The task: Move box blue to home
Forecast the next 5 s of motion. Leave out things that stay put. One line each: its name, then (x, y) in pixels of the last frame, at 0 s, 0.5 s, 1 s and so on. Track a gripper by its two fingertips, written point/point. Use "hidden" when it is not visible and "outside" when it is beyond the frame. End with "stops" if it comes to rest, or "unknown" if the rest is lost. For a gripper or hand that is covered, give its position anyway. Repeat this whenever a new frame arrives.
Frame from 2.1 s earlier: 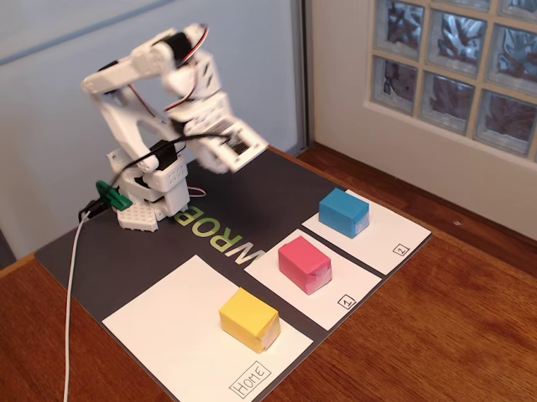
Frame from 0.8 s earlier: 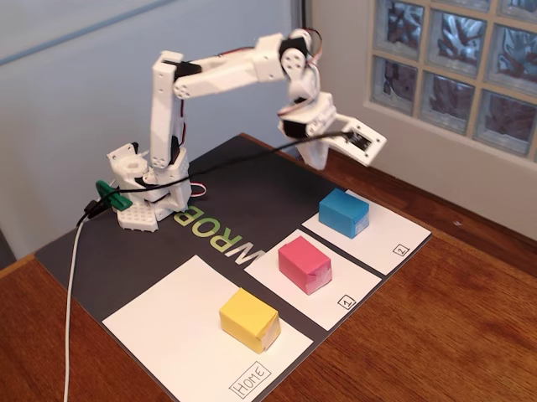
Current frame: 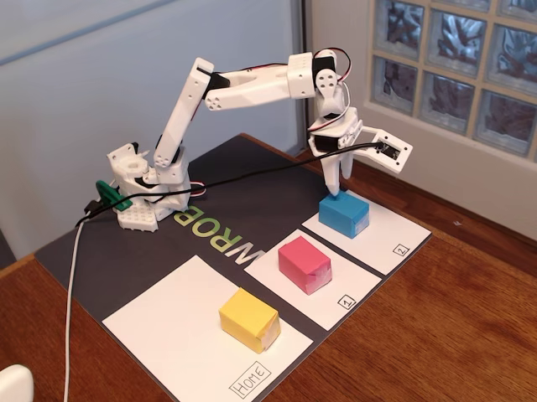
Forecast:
blue box: (344, 213) (344, 213) (344, 213) (344, 214) (346, 216) (323, 198) (293, 174) (258, 160) (203, 193) (169, 247) (168, 286)
gripper: (346, 179)/(337, 191) (347, 181)/(330, 204) (349, 197)/(331, 219) (348, 204)/(335, 219) (352, 207)/(340, 221) (341, 193)/(329, 207) (317, 156)/(305, 172) (260, 151)/(244, 166) (204, 185)/(181, 196) (179, 234)/(152, 242) (185, 285)/(157, 294)

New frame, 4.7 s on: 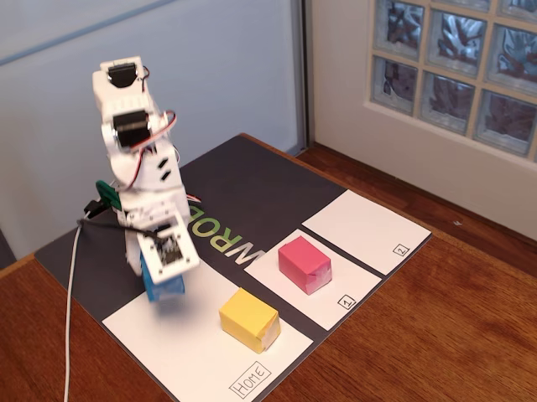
blue box: (161, 272) (172, 296) (179, 315) (175, 318) (170, 321) stops
gripper: (177, 261)/(149, 269) (191, 293)/(164, 301) (196, 306)/(169, 315) (189, 309)/(161, 317) (188, 310)/(154, 321) (189, 310)/(151, 322) (188, 303)/(153, 314) (183, 259)/(167, 264) (210, 211)/(210, 211) (219, 188)/(219, 189) (200, 207)/(200, 207)

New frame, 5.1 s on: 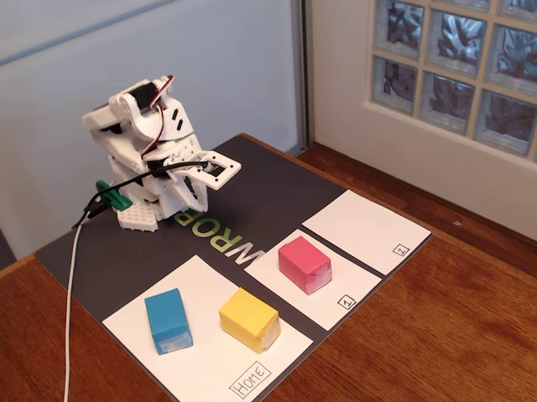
gripper: (199, 211)/(199, 211) (201, 231)/(201, 231) (202, 235)/(200, 236) (202, 235)/(200, 236) (202, 235)/(200, 236) (202, 235)/(200, 236) (202, 235)/(200, 236) (202, 235)/(200, 236) (202, 235)/(200, 236) (202, 235)/(200, 236) (207, 231)/(206, 232)

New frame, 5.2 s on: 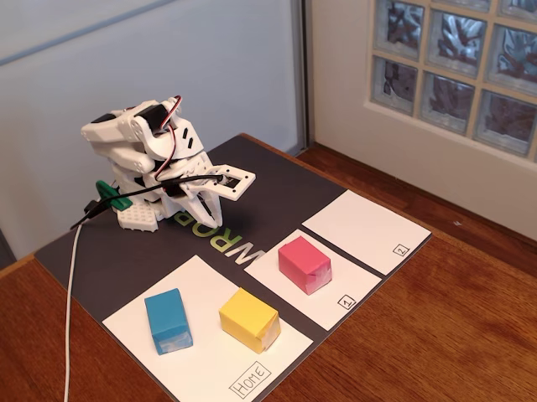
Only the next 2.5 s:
gripper: (207, 231)/(206, 232) (197, 240)/(195, 242) stops

